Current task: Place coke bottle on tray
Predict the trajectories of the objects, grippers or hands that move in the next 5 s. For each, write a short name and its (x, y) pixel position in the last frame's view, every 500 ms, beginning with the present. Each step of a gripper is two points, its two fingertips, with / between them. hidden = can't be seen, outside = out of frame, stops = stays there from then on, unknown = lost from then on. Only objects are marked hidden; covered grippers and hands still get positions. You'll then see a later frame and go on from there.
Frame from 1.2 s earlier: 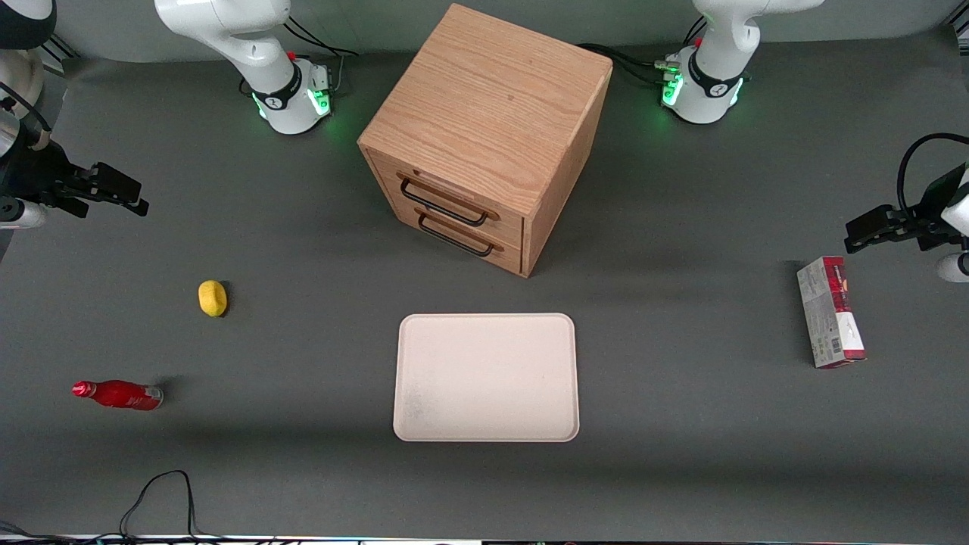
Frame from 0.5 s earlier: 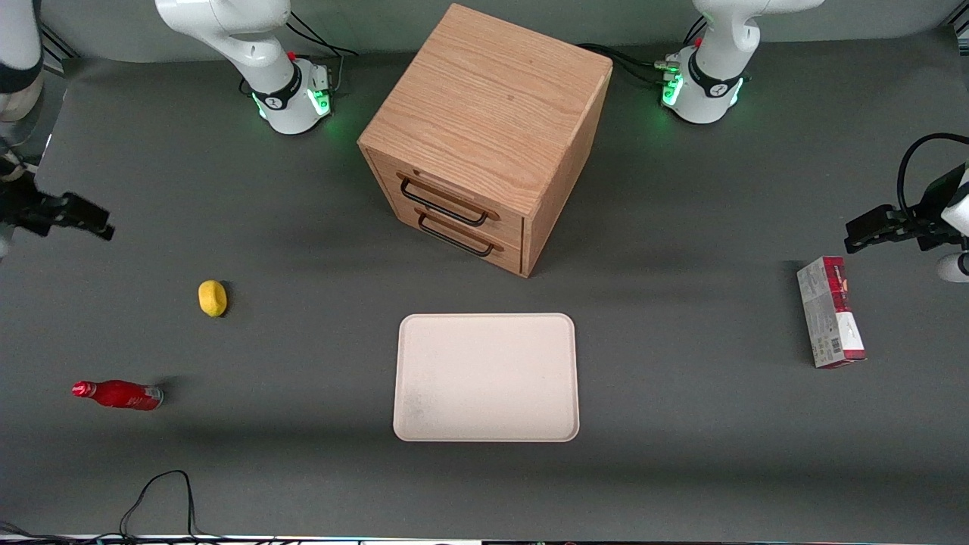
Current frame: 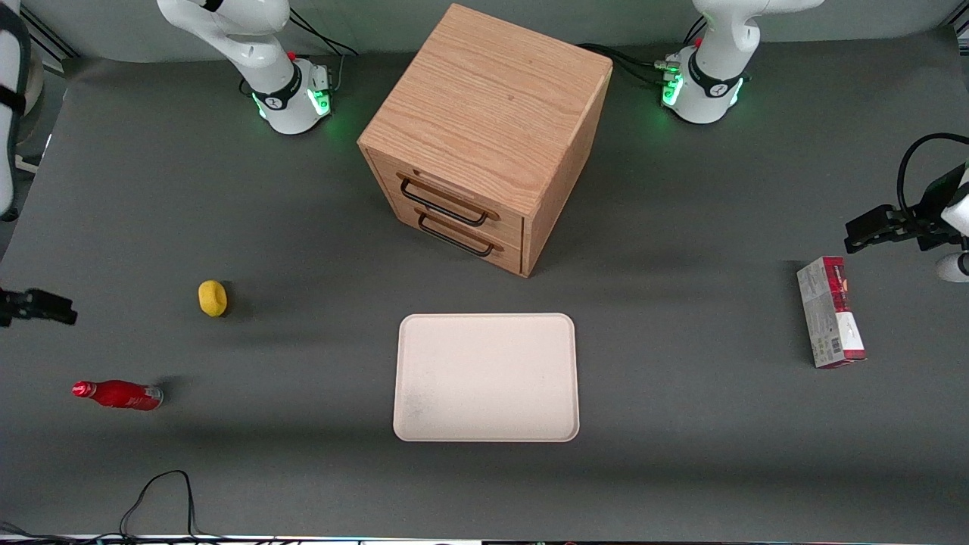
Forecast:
red coke bottle: (121, 395) (121, 395) (121, 395) (122, 398) (120, 394) (113, 354) (186, 324) (311, 355) (401, 386) (407, 397) (406, 397)
gripper: (14, 320)/(74, 318) (51, 373)/(99, 367) (66, 393)/(114, 387) (83, 393)/(112, 389) (91, 397)/(108, 395) (62, 348)/(80, 349) (154, 309)/(172, 314) (296, 319)/(315, 326) (383, 381)/(399, 386) (390, 388)/(406, 391) (384, 391)/(415, 396)

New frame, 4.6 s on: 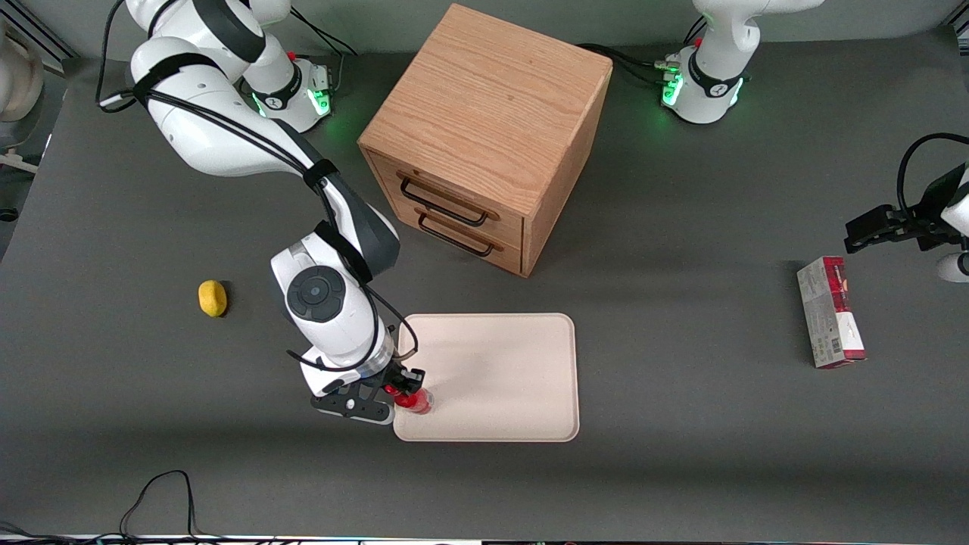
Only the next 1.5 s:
gripper: (392, 389)/(408, 392) (379, 390)/(418, 397) (330, 361)/(381, 369) (174, 294)/(234, 295)

